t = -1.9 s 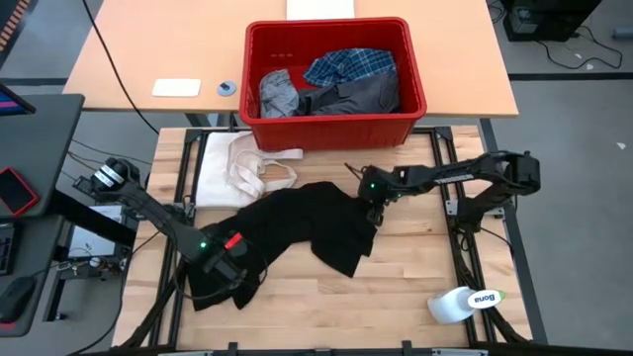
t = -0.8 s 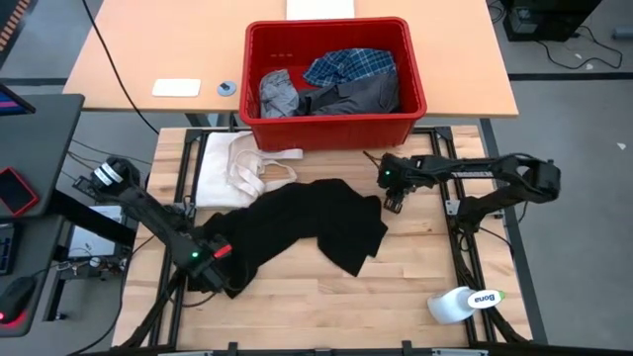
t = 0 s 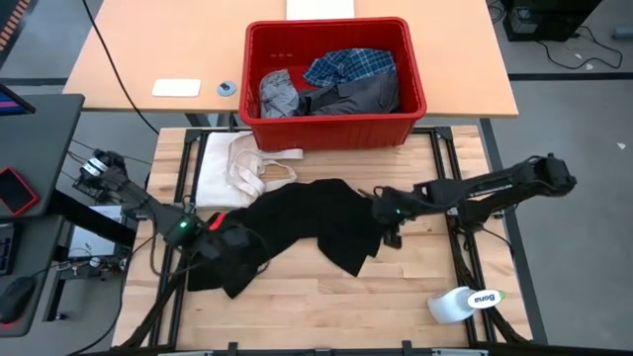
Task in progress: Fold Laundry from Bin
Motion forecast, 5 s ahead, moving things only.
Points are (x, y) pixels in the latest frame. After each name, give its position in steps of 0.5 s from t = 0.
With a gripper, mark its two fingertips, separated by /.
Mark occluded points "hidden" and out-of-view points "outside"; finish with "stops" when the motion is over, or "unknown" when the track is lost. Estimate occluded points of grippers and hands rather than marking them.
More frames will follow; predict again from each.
robot's left gripper: (242, 254)/(247, 265) (307, 229)/(308, 241) (324, 209)/(319, 219) (333, 228)/(332, 229) (317, 216)/(317, 216) (324, 194)/(325, 195) (322, 190)/(323, 190) (317, 194)/(318, 195) (331, 181)/(331, 181) (342, 169)/(342, 169) (343, 171)/(344, 171)
robot's right gripper: (372, 228)/(373, 221) (369, 244)/(370, 236) (369, 247)/(371, 240) (371, 248)/(374, 241) (376, 239)/(379, 232) (361, 249)/(363, 243) (362, 226)/(365, 219) (344, 233)/(347, 219) (331, 228)/(335, 214) (347, 220)/(357, 209) (364, 257)/(367, 243)

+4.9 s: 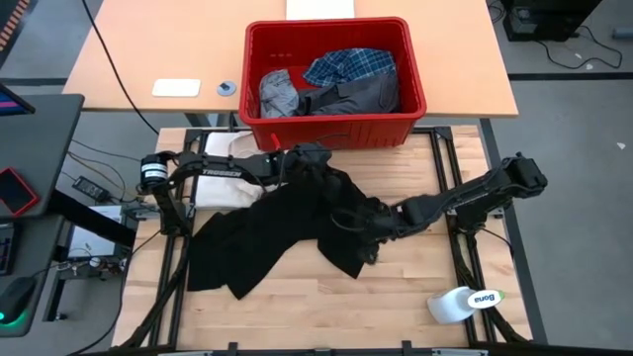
black t-shirt: (285, 225) (287, 223) (322, 202) (318, 196) (313, 191) (310, 185) (307, 182) (306, 181) (305, 183) (304, 186) (311, 196)
robot's left gripper: (343, 172)/(344, 173) (357, 165)/(357, 166) (327, 117)/(327, 118) (287, 102)/(286, 103) (288, 105)/(288, 106) (281, 85)/(281, 86) (276, 80)/(276, 80) (277, 81)/(276, 81) (271, 79)/(271, 79) (274, 83)/(274, 83) (312, 110)/(316, 114)
robot's right gripper: (359, 247)/(365, 234) (381, 246)/(383, 233) (379, 216)/(383, 203) (377, 200)/(384, 189) (386, 227)/(391, 216) (370, 210)/(374, 196) (354, 202)/(361, 189) (359, 173)/(370, 163) (364, 159)/(373, 150) (367, 168)/(368, 168) (387, 182)/(387, 181)

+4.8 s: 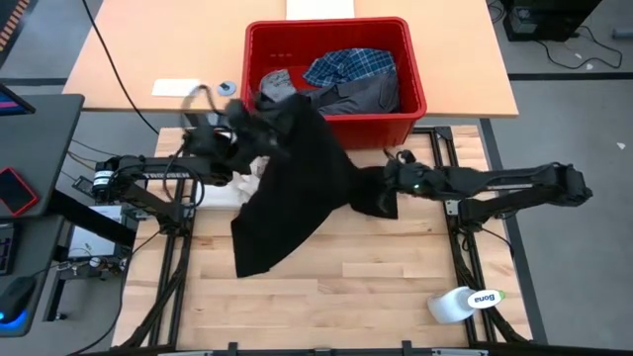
black t-shirt: (304, 188) (322, 206) (337, 214) (340, 210) (342, 208) (320, 208) (319, 207) (320, 206) (327, 201) (324, 200) (315, 204)
robot's left gripper: (299, 94)/(300, 95) (301, 133)/(313, 146) (289, 134)/(304, 154) (289, 188)/(297, 210) (295, 217)/(303, 240) (324, 211)/(336, 230) (333, 189)/(346, 203) (347, 184)/(351, 188) (339, 173)/(339, 173) (296, 151)/(297, 152) (282, 136)/(283, 137)
robot's right gripper: (373, 175)/(374, 175) (403, 188)/(403, 187) (405, 192)/(406, 191) (406, 161)/(406, 160) (387, 161)/(387, 160) (346, 141)/(347, 140) (345, 142)/(345, 142) (350, 142)/(350, 142) (362, 130)/(363, 130) (375, 139)/(375, 138) (382, 142)/(382, 139)

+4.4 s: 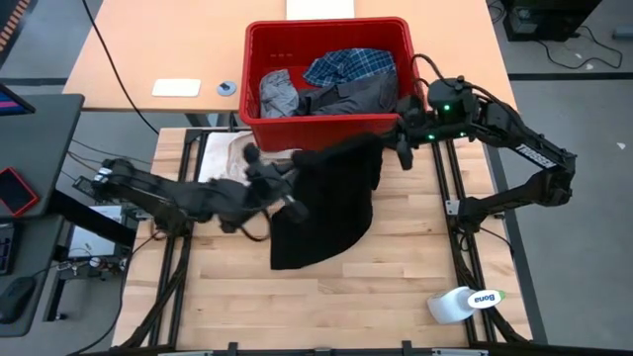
black t-shirt: (326, 200) (317, 203) (307, 206) (288, 207) (266, 207) (253, 199) (249, 197) (268, 193) (286, 190) (306, 189) (335, 197)
robot's left gripper: (307, 158)/(307, 158) (279, 135)/(280, 136) (288, 148)/(288, 149) (269, 159)/(269, 160) (237, 142)/(237, 143) (221, 130)/(221, 131) (218, 128)/(218, 129) (218, 127)/(218, 128) (223, 132)/(223, 133) (246, 144)/(246, 144) (270, 160)/(270, 161)
robot's right gripper: (371, 141)/(371, 140) (388, 136)/(388, 134) (355, 180)/(356, 173) (349, 183)/(348, 172) (325, 190)/(320, 169) (322, 198)/(317, 177) (306, 213)/(305, 194) (296, 210)/(296, 199) (332, 185)/(332, 184) (413, 137)/(413, 136) (463, 93)/(463, 93)

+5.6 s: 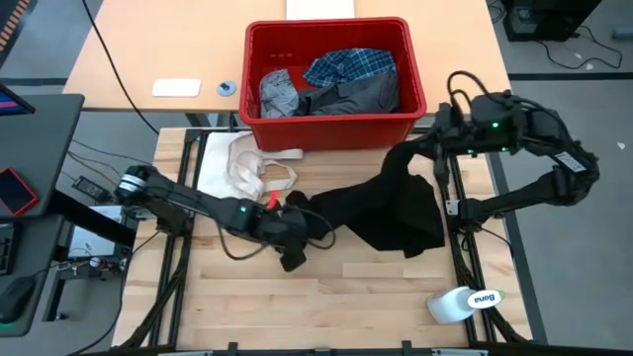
black t-shirt: (370, 207) (371, 204) (372, 201) (372, 201) (372, 200) (372, 199) (371, 203) (371, 203) (371, 203) (374, 204) (366, 227)
robot's left gripper: (298, 236)/(298, 237) (300, 238)/(302, 242) (286, 249)/(296, 266) (296, 259)/(304, 274) (298, 247)/(304, 255) (287, 231)/(287, 231) (257, 192)/(258, 194) (298, 228)/(302, 245) (307, 233)/(309, 246) (305, 248)/(305, 248) (294, 288)/(294, 289)
robot's right gripper: (404, 148)/(404, 147) (404, 137)/(404, 137) (401, 123)/(401, 123) (394, 124)/(394, 123) (394, 125)/(394, 125) (394, 127)/(394, 126) (393, 133)/(394, 132) (379, 131)/(380, 131) (377, 135)/(377, 134) (377, 136)/(377, 135) (375, 161)/(375, 160)

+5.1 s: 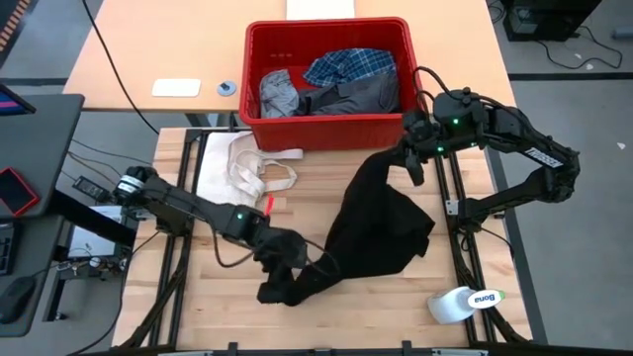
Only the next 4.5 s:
black t-shirt: (364, 232) (365, 234) (362, 234) (360, 234) (360, 234) (360, 234) (360, 234) (360, 234) (358, 232) (343, 203)
robot's left gripper: (294, 286)/(294, 287) (310, 300)/(309, 300) (297, 276)/(297, 276) (286, 253)/(287, 255) (294, 236)/(299, 244) (297, 255)/(301, 264) (295, 253)/(299, 261) (296, 256)/(297, 259) (285, 256)/(285, 256) (242, 188)/(242, 188)
robot's right gripper: (376, 161)/(376, 160) (376, 161)/(376, 160) (376, 161)/(377, 160) (373, 160)/(373, 160) (372, 160)/(372, 160) (372, 160)/(372, 159) (372, 160)/(372, 159) (372, 160)/(372, 159) (376, 156)/(376, 155) (398, 127)/(398, 126)

